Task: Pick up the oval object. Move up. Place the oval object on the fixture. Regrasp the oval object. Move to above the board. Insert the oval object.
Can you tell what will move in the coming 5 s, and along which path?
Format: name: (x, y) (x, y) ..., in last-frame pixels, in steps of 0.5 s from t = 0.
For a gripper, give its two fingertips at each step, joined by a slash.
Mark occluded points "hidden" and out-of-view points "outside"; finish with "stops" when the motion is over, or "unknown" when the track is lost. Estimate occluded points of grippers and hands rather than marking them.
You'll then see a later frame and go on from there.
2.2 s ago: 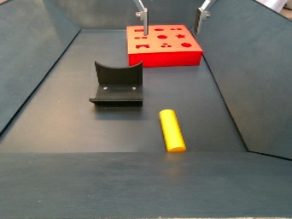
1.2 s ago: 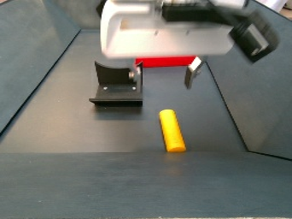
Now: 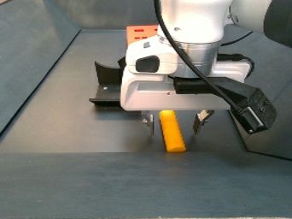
yellow oval peg: (172, 131) (172, 131) (171, 131) (172, 131) (173, 131) (175, 121) (178, 109) (181, 91) (178, 73) (164, 53) (150, 34)
gripper: (154, 132)/(192, 131) (154, 134)/(192, 133) (158, 134)/(182, 135) (161, 133)/(178, 133) (164, 134)/(181, 134) (165, 130)/(183, 130) (167, 115)/(186, 115) (168, 97)/(189, 98) (172, 72)/(196, 74) (161, 52)/(182, 53) (140, 37)/(157, 37)

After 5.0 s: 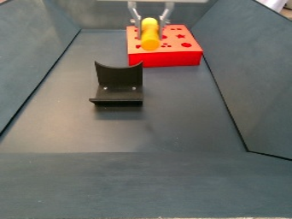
yellow oval peg: (150, 34) (136, 27) (122, 19) (117, 15) (119, 30) (119, 56) (119, 76) (119, 78) stops
gripper: (140, 37)/(157, 37) (125, 27)/(142, 28) (112, 22)/(129, 23) (108, 19)/(126, 20) (110, 36)/(126, 35) (110, 63)/(125, 62) (102, 76)/(133, 75) (97, 57)/(132, 55) (94, 34)/(131, 33) (97, 6)/(134, 3) (96, 9)/(133, 4)

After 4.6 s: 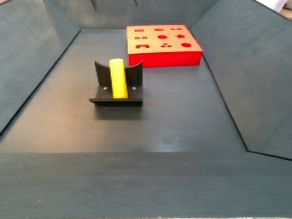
yellow oval peg: (119, 79) (119, 79) (119, 79) (119, 79) (119, 79) (119, 79) (119, 79) (119, 79) (119, 73) (121, 62) (122, 51)
gripper: (96, 7)/(134, 3) (96, 10)/(133, 4) (95, 11)/(134, 5) (95, 8)/(135, 5) (95, 6)/(136, 4) (96, 12)/(137, 9) (102, 43)/(139, 39) (104, 66)/(138, 63) (103, 74)/(136, 72) (114, 66)/(129, 65) (114, 42)/(130, 41)

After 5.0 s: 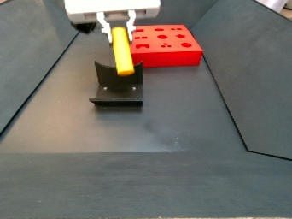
yellow oval peg: (122, 51) (121, 21) (121, 1) hidden hidden hidden hidden hidden (163, 0) (159, 4) (158, 8)
gripper: (114, 42)/(130, 41) (112, 13)/(131, 13) outside outside outside outside outside outside outside outside (152, 1)/(162, 1)

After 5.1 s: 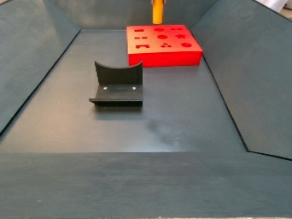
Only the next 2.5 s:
yellow oval peg: (158, 9) (158, 12) (159, 14) (159, 17) (160, 22) (161, 26)
gripper: (152, 2)/(163, 2) (153, 7)/(163, 7) (153, 8)/(163, 7) (154, 10)/(164, 9) (155, 16)/(165, 15) (156, 23)/(165, 23)

